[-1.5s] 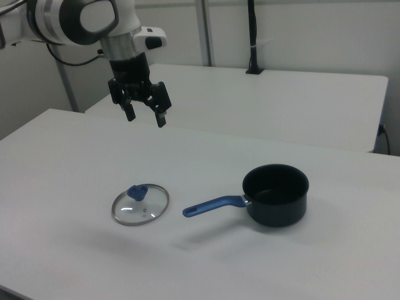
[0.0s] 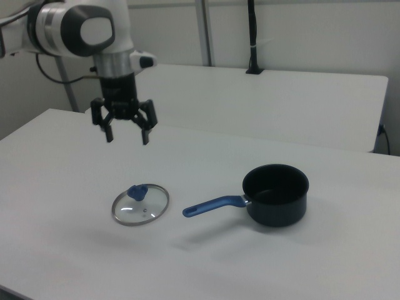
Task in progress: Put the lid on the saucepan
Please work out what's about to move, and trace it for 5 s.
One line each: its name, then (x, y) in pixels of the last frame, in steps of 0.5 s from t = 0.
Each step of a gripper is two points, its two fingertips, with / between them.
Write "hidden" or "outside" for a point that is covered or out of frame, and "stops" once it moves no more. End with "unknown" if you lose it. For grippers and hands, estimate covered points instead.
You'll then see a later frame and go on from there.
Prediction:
glass lid with blue knob: (141, 204) (141, 204) (139, 205) (138, 206) (137, 207) (137, 202) (136, 197) (173, 183) (230, 165) (268, 159) (277, 172)
gripper: (144, 142)/(112, 141) (133, 174)/(105, 172) (149, 192)/(123, 193) (147, 190)/(131, 190) (147, 191)/(123, 192) (148, 195)/(124, 197) (143, 195)/(126, 197) (150, 146)/(133, 148) (224, 127)/(203, 131) (283, 154)/(263, 156) (285, 163)/(264, 165)

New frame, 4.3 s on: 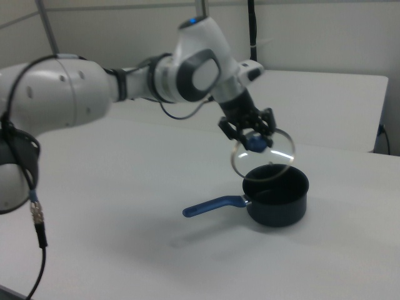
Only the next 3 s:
glass lid with blue knob: (263, 154) (274, 167) (274, 179) (271, 186) stops
gripper: (269, 145)/(248, 148) (286, 157)/(265, 159) (282, 170)/(261, 172) (281, 177)/(258, 178) (284, 163)/(253, 165) (209, 122)/(182, 115) (131, 120)/(105, 112)

